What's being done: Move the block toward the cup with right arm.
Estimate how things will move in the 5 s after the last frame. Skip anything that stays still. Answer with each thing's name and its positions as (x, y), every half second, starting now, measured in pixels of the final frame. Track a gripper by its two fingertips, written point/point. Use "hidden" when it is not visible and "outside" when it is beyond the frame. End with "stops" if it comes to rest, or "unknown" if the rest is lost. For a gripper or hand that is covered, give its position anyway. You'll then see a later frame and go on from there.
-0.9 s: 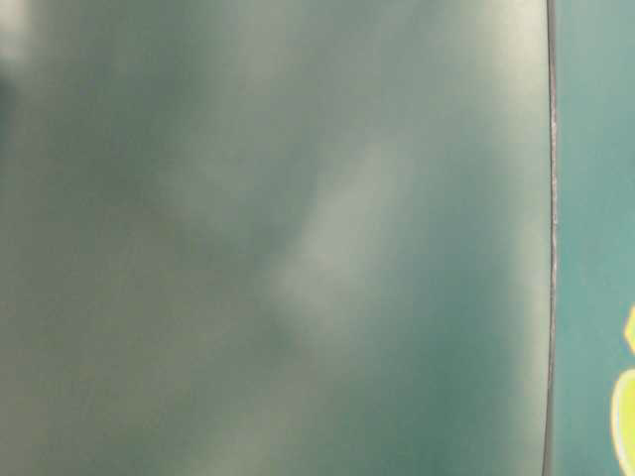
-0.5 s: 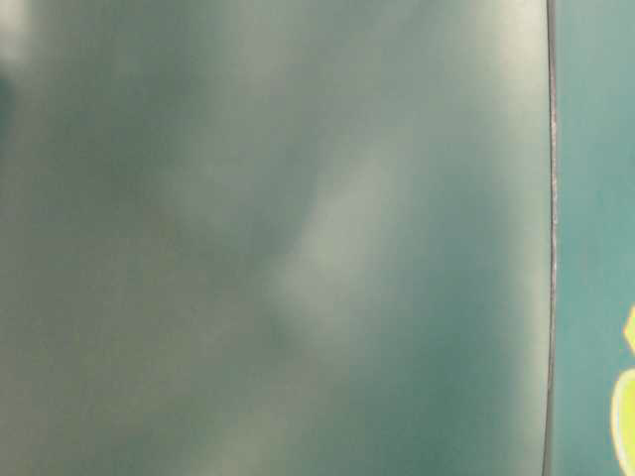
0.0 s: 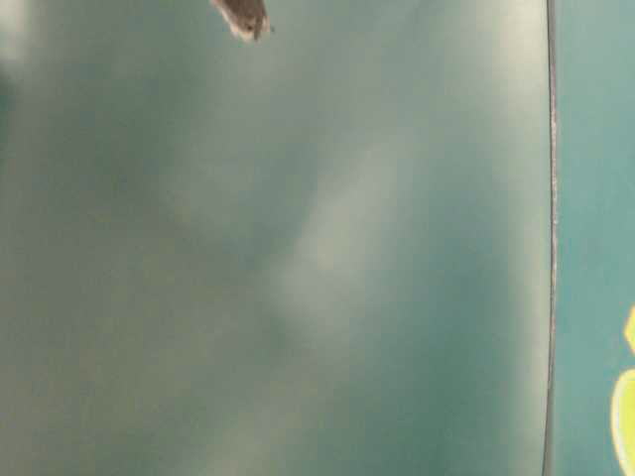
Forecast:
robot's right gripper: (253, 16)/(258, 32) (266, 103)/(270, 113) (324, 179)/(324, 192) (403, 304)/(413, 264) (486, 356)/(485, 285) (589, 359)/(558, 290) (616, 371)/(577, 307) outside/(604, 323) outside/(611, 334) outside/(614, 339) outside/(609, 335)

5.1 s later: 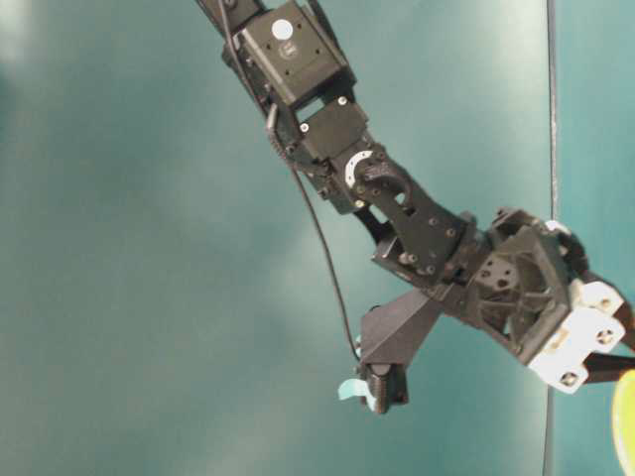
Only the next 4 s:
orange block: (633, 329) (633, 331) (525, 348) (479, 393) (474, 420) (473, 440) (478, 439) (482, 437) (486, 432)
robot's right gripper: outside/(613, 329) outside/(628, 325) (521, 377)/(504, 331) (479, 428)/(467, 377) outside/(447, 421) outside/(457, 423) (476, 473)/(463, 415) (478, 472)/(465, 414) (487, 460)/(472, 403)

